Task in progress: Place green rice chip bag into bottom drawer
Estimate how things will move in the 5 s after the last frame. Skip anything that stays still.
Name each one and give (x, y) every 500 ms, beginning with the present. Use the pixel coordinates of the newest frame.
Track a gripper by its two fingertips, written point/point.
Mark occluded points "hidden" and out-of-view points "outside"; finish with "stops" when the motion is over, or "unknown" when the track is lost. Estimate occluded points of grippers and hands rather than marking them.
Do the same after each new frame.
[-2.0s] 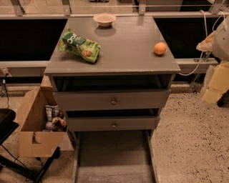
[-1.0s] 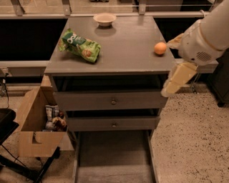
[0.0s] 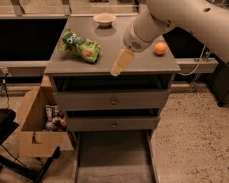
green rice chip bag: (79, 46) (79, 46) (79, 46) (79, 46) (79, 46) (79, 46) (79, 46) (78, 46) (78, 46) (84, 41) (98, 40)
robot gripper with yellow fingers: (113, 74)/(127, 35) (112, 70)/(124, 32) (104, 58)/(113, 24) (94, 50)/(102, 20) (84, 52)/(93, 24) (74, 54)/(84, 27) (73, 56)/(81, 34) (73, 55)/(79, 39) (74, 53)/(77, 44) (81, 48)/(83, 41) (93, 47)/(96, 39)

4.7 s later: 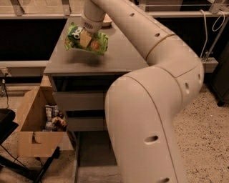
green rice chip bag: (87, 39) (103, 40) (120, 41) (127, 76) (134, 110) (139, 133) (136, 137) (132, 145) (128, 153) (127, 158) (127, 159)
robot gripper with yellow fingers: (83, 47)/(86, 39) (99, 48)/(102, 39) (114, 49)/(118, 40) (121, 81)/(124, 73) (128, 114)/(130, 106) (132, 136)/(133, 128) (129, 140)/(131, 133) (125, 148)/(126, 141) (122, 156)/(123, 150) (121, 160)/(122, 154) (121, 161)/(122, 155)

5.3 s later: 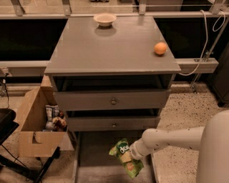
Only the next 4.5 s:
green rice chip bag: (127, 158) (129, 163) (129, 161) (128, 159) (127, 160) (124, 165) stops
robot gripper with yellow fingers: (121, 159)/(122, 154) (124, 164)/(125, 158) (125, 162)/(126, 156) (125, 159)/(126, 154) (123, 160)/(125, 155) (120, 163)/(122, 150) (119, 164)/(122, 148) (127, 164)/(131, 146) (137, 158)/(142, 139) (146, 151)/(154, 131)

